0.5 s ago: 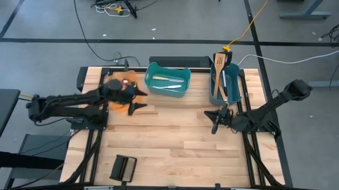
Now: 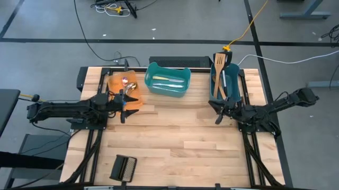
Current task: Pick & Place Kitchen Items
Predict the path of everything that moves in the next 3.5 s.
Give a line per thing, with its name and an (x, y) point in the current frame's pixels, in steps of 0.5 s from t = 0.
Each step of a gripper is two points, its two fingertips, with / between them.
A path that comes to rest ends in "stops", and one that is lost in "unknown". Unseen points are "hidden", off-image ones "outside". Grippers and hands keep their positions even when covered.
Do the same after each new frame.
robot's left gripper: (139, 100)/(140, 110) (136, 105)/(137, 114) (134, 108)/(133, 118) stops
robot's right gripper: (208, 103)/(208, 102) (210, 96)/(210, 96) (216, 90)/(216, 89) (224, 86)/(225, 85) (220, 89)/(221, 88) stops

